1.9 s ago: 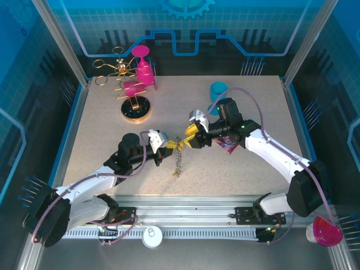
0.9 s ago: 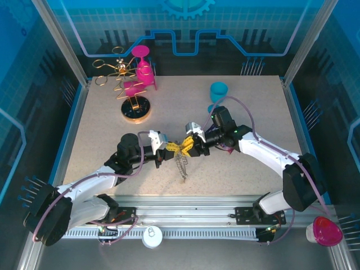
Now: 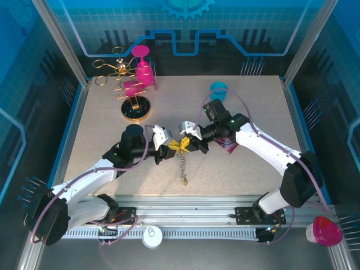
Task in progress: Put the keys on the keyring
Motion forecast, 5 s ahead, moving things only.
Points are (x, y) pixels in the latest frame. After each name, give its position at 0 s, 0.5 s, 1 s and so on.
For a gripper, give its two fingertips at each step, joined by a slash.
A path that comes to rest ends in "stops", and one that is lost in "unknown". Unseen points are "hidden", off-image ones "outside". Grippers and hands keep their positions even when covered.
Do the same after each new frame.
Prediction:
robot's right gripper: (182, 148)/(182, 148) (185, 151)/(185, 145) (185, 150)/(184, 144) (183, 148)/(183, 148) (184, 151)/(184, 151) (190, 152)/(190, 144) (185, 150)/(185, 144) (187, 148)/(187, 148) (185, 148)/(186, 144) (185, 145)/(185, 142) (185, 145)/(185, 144)

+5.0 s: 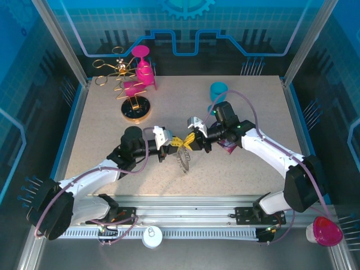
robot's right gripper: (185, 145)/(185, 144) (186, 147)/(186, 147) (184, 148)/(184, 148) (184, 148)/(184, 143) (189, 145)/(190, 139) (186, 144)/(186, 138) (186, 141)/(186, 138) (186, 140)/(186, 140) (187, 144)/(187, 143) (188, 145)/(188, 145) (185, 147)/(185, 146)

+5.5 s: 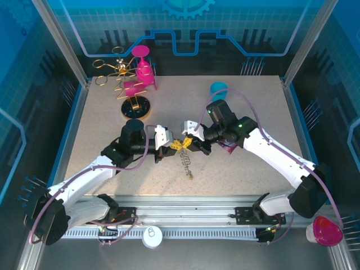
large metal keyring disc with attached keys: (185, 157) (184, 157) (182, 156) (181, 156) (180, 155) (183, 157) (182, 151) (183, 150) stops
key with yellow tag: (184, 148) (184, 147) (184, 147) (183, 147) (182, 147) (186, 147) (183, 145) (187, 146) (187, 146) (184, 143) (186, 141)
robot's left gripper: (182, 147)/(182, 148) (183, 143)/(183, 143) (183, 143)/(183, 143) (182, 142)/(182, 144) (182, 144)/(182, 144) (182, 144)/(182, 144) (182, 141)/(182, 141) (182, 139)/(182, 139) (182, 137)/(182, 137) (182, 135)/(182, 136) (181, 134)/(181, 134)
robot's right gripper: (184, 147)/(184, 146) (189, 149)/(191, 140) (184, 145)/(186, 140) (184, 144)/(184, 144) (183, 147)/(184, 144) (187, 147)/(188, 141) (187, 144)/(187, 143) (185, 145)/(186, 141) (188, 147)/(190, 142) (182, 145)/(184, 139) (185, 139)/(185, 139)

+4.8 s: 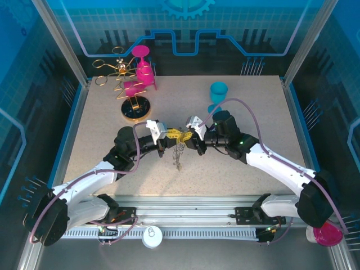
large metal keyring disc with attached keys: (179, 147) (186, 150) (186, 151) (183, 149) (174, 150) (164, 162) (172, 161) (178, 160) stops
key with yellow tag: (181, 139) (189, 143) (190, 142) (183, 139) (172, 138) hidden hidden (199, 151) stops
robot's left gripper: (182, 134)/(182, 134) (182, 137)/(182, 137) (182, 140)/(182, 140) (174, 131)/(181, 146) (125, 118)/(147, 123) (115, 121)/(137, 119) (115, 123)/(137, 120) (110, 126)/(131, 124) (115, 132)/(134, 131) (116, 126)/(135, 125) unknown
robot's right gripper: (182, 140)/(183, 139) (190, 140)/(190, 139) (188, 140)/(188, 139) (191, 138)/(191, 138) (165, 141)/(165, 141) (174, 147)/(174, 147) (198, 151)/(199, 146) (230, 136)/(238, 131) (240, 136)/(250, 135) (234, 127)/(247, 124) unknown

